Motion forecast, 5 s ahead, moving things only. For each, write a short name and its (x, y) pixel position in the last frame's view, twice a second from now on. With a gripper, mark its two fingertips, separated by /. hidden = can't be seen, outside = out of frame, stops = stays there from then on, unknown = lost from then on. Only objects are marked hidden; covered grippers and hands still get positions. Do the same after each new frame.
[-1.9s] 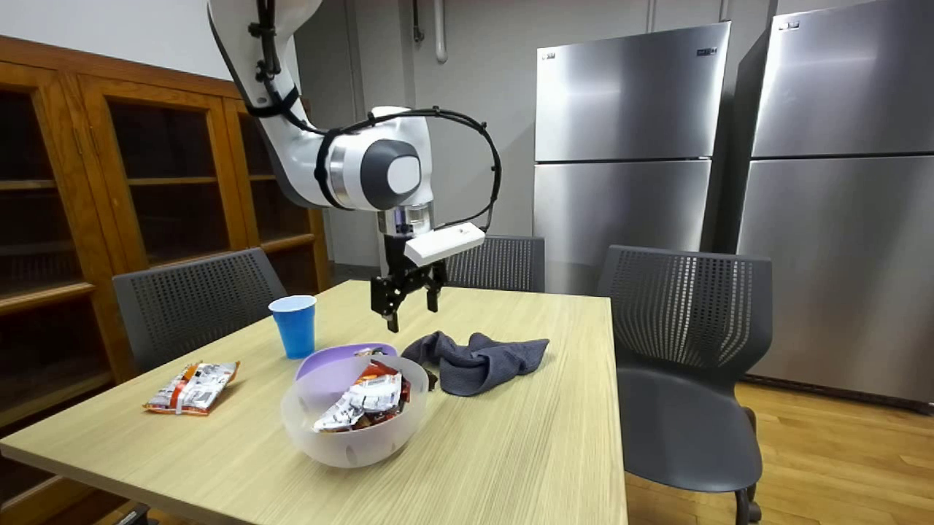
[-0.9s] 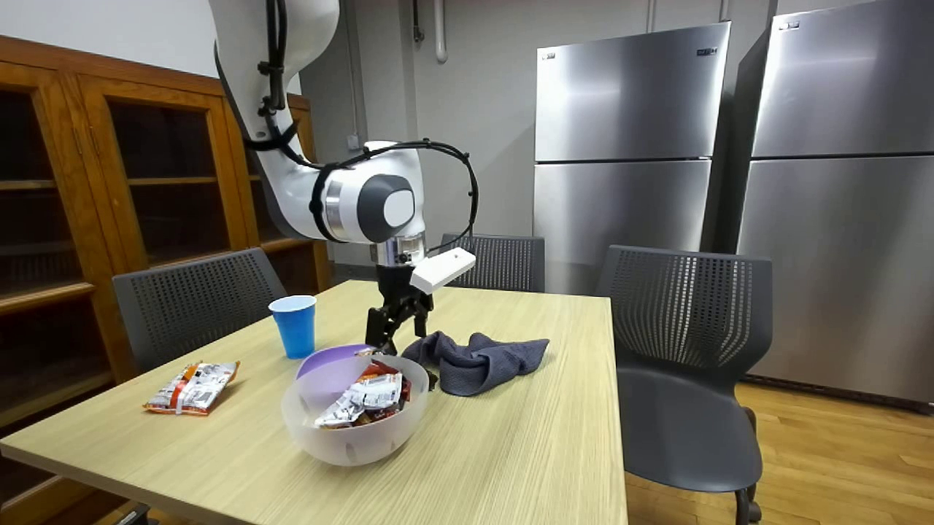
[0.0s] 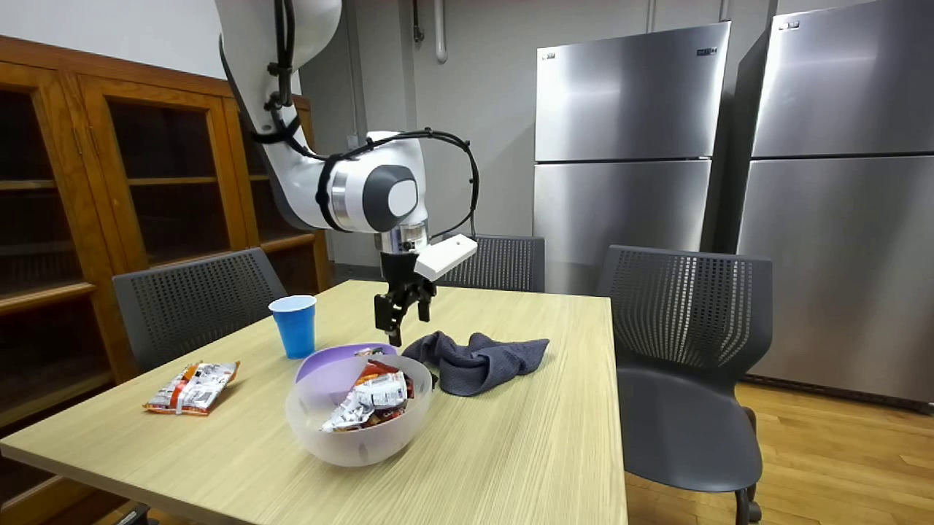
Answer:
dark candy bar: (400, 369) (400, 369) (400, 369) (400, 369) (403, 368) (408, 366) (417, 360) (411, 342) (379, 336) (359, 336) (352, 341)
gripper: (422, 322)/(398, 345) (419, 330)/(395, 353) (413, 340)/(390, 364) (413, 346)/(391, 369) (408, 358)/(400, 368) (411, 360)/(408, 363) (421, 355)/(418, 358) (415, 338)/(412, 340) (382, 331)/(378, 333) (359, 332)/(354, 333) (357, 331)/(352, 332)

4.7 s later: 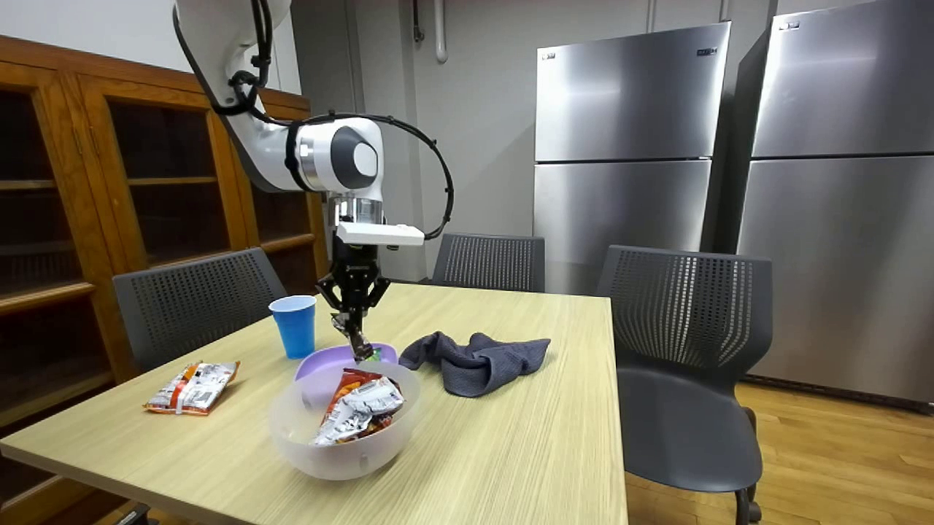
dark candy bar: (353, 337) (352, 345) (350, 354) (349, 360) stops
gripper: (357, 332)/(352, 333) (356, 330)/(350, 331) (351, 332)/(346, 332) (361, 329)/(337, 331) (380, 318)/(336, 322) (380, 318)/(336, 322) (380, 318)/(336, 322) (380, 318)/(336, 322) (379, 321)/(334, 326) (372, 309)/(325, 316) (343, 299)/(292, 304)

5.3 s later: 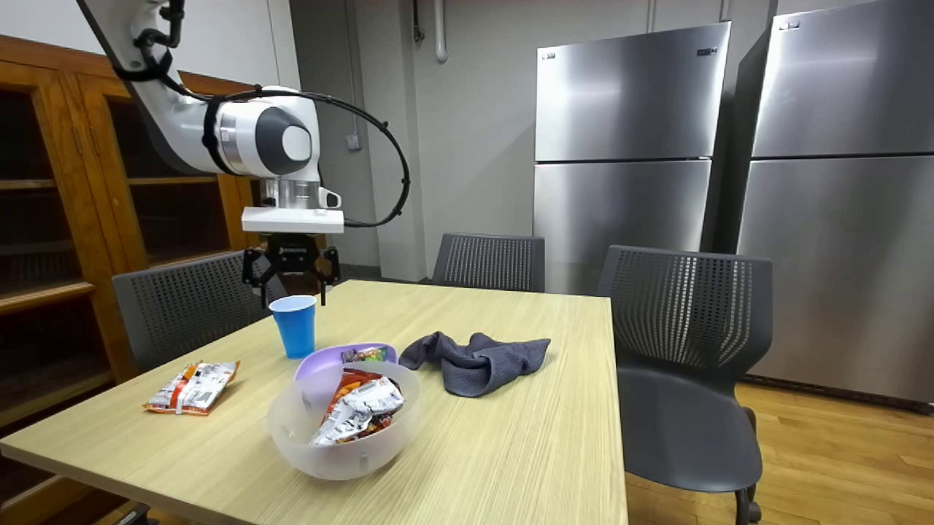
gripper: (322, 304)/(268, 308) (287, 315)/(230, 317) (265, 328)/(206, 333) (258, 335)/(202, 349) (258, 337)/(205, 353) (258, 337)/(206, 354) (235, 337)/(187, 360) (229, 347)/(188, 372) (227, 350)/(190, 376) stops

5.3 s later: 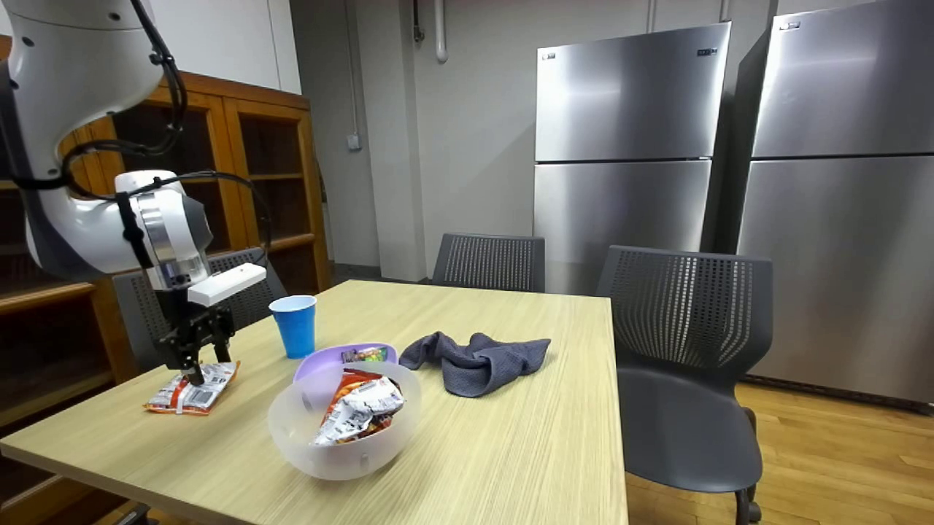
orange and white chip bag: (193, 388) (204, 382) (207, 368) (210, 354) (215, 335) (227, 314) (241, 298) (253, 308) (287, 324) (323, 340) (334, 359)
gripper: (224, 362)/(201, 381) (218, 370)/(213, 374) (217, 368)/(216, 368) (219, 346)/(218, 346) (222, 327)/(221, 328) (232, 305)/(232, 306) (248, 290)/(247, 290) (260, 300)/(258, 300) (288, 326)/(286, 327) (329, 331)/(328, 331) (344, 347)/(343, 347)

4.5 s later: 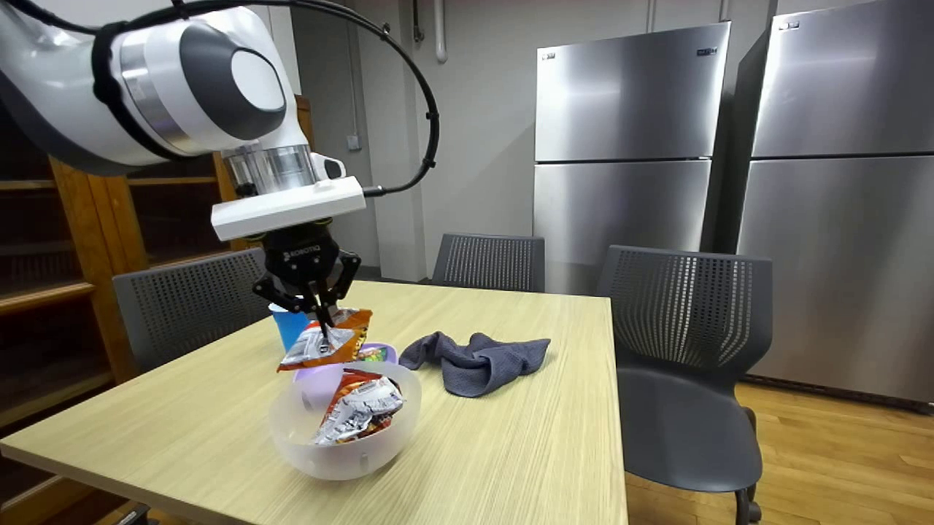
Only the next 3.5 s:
orange and white chip bag: (325, 341) (334, 360) (334, 376) (334, 388) (318, 395) (302, 403) stops
gripper: (331, 332)/(329, 332) (344, 348)/(343, 348) (338, 364)/(337, 365) (348, 367)/(324, 377) (363, 340)/(305, 367) (361, 309)/(297, 338) (343, 308)/(276, 324) (329, 308)/(261, 314)

